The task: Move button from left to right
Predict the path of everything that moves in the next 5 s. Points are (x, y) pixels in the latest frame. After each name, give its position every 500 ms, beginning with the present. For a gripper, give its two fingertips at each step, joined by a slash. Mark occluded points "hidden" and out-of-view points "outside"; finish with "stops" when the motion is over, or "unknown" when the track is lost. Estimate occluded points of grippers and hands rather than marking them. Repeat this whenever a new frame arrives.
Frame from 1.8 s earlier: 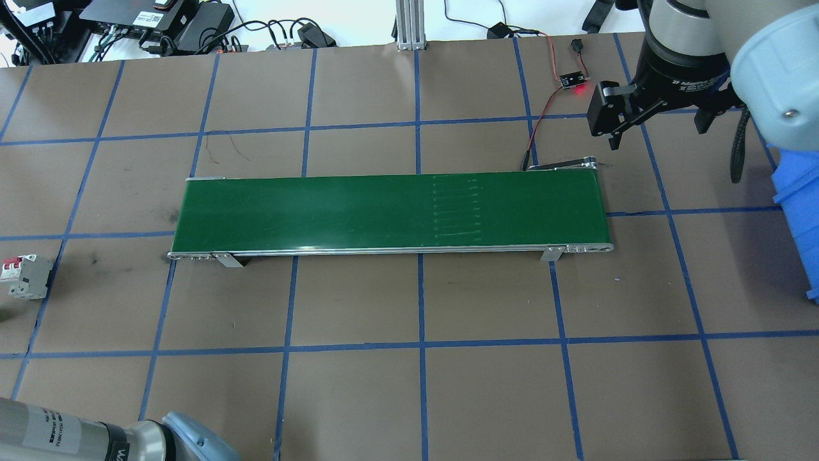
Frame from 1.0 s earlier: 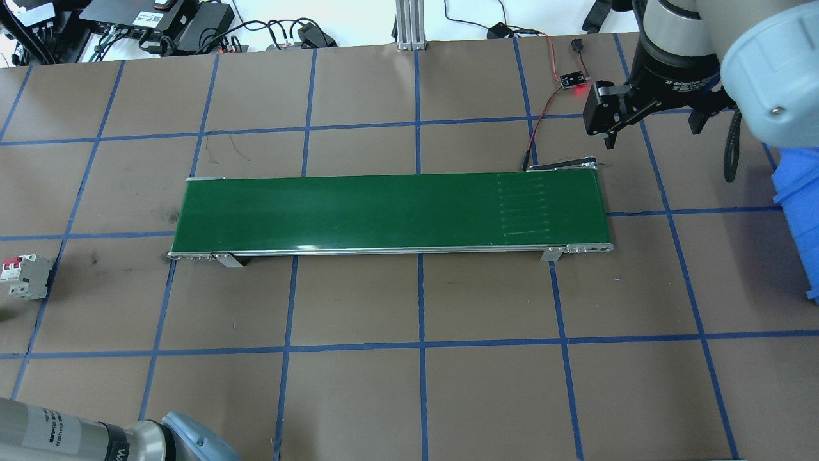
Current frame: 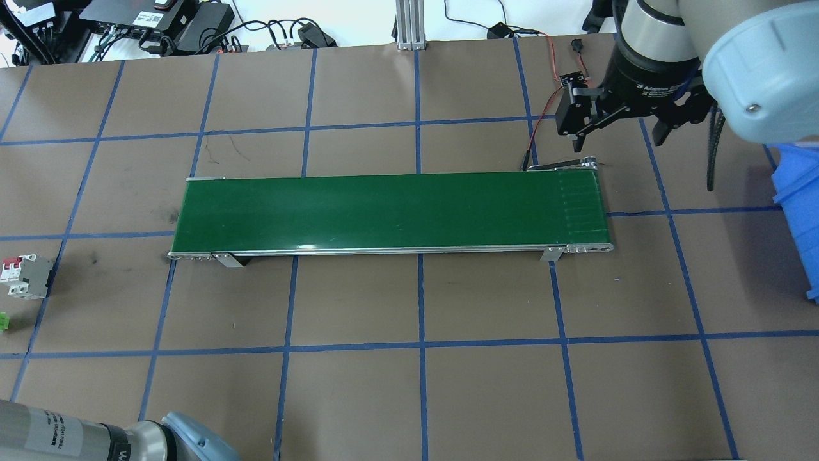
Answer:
green push button: (0, 321) hidden hidden (27, 232) (110, 194) (184, 182) (209, 194) (217, 199) (227, 201) (250, 205) (283, 205)
robot's left gripper: outside outside outside (60, 214)/(73, 199) (117, 187)/(124, 174) (181, 179)/(187, 167) (204, 196)/(209, 185) (210, 201)/(216, 189) (201, 216)/(222, 176) stops
robot's right gripper: (568, 147)/(643, 143) (544, 154)/(614, 151) (543, 158)/(612, 154) (541, 158)/(609, 154) (536, 159)/(600, 155) (537, 167)/(596, 161) (536, 165)/(596, 160) (539, 164)/(599, 158) (537, 167)/(598, 161) (532, 172)/(592, 167) (508, 173)/(565, 172)

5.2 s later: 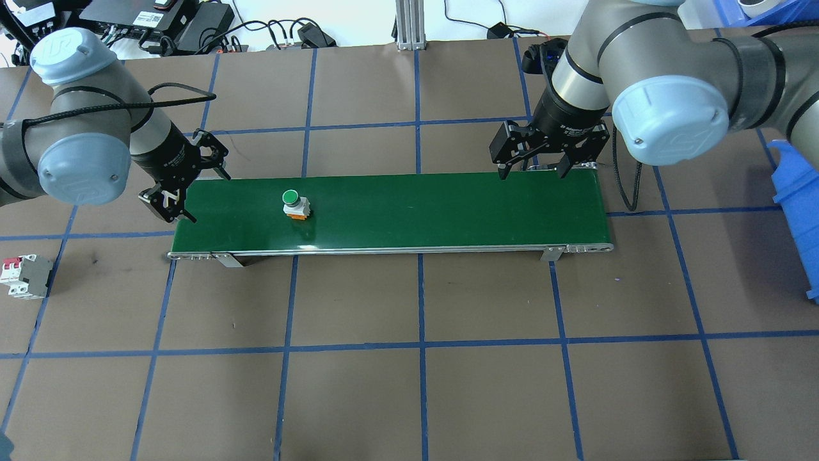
green push button: (296, 205) (331, 204) (363, 203) (397, 202) (433, 201) (466, 201) (490, 200) (556, 181) (638, 149) (728, 147) hidden
robot's left gripper: (192, 217)/(224, 179) (165, 200)/(217, 171) (168, 140)/(236, 123) (184, 125)/(256, 112) (187, 118)/(259, 105) (185, 116)/(257, 103) (181, 114)/(254, 102) (179, 111)/(253, 101) (177, 111)/(251, 101) (181, 114)/(256, 102) (185, 113)/(259, 101)
robot's right gripper: (503, 174)/(558, 174) (512, 190)/(563, 191) (503, 188)/(554, 191) (499, 186)/(550, 194) (474, 183)/(525, 196) (456, 187)/(503, 199) (493, 207)/(493, 207) (523, 193)/(523, 193) (633, 156)/(633, 156) (790, 159)/(790, 159) outside

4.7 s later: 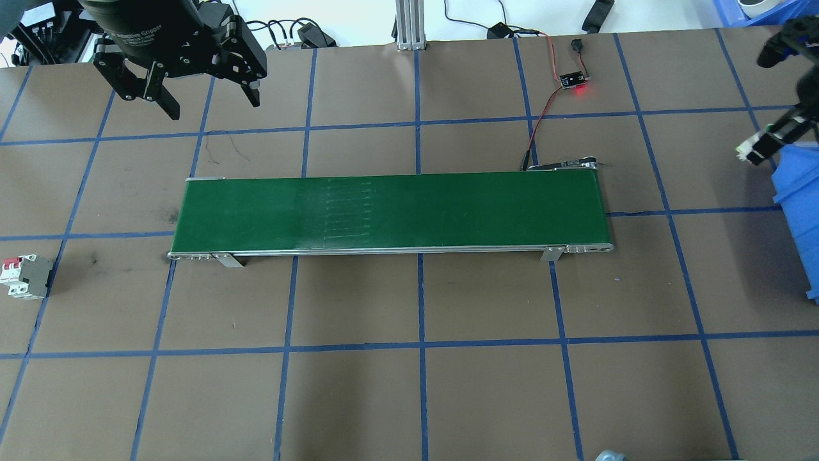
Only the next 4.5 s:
robot's left gripper: (182, 113)/(257, 101) (185, 112)/(259, 99) (189, 92)/(261, 79) (184, 88)/(257, 75) (187, 99)/(259, 86) (184, 96)/(257, 83) (178, 102)/(252, 89) (176, 108)/(250, 95) stops
robot's right gripper: outside outside outside outside outside outside (813, 180)/outside (626, 157)/(687, 123) (568, 122)/(640, 104) (555, 102)/(626, 90)

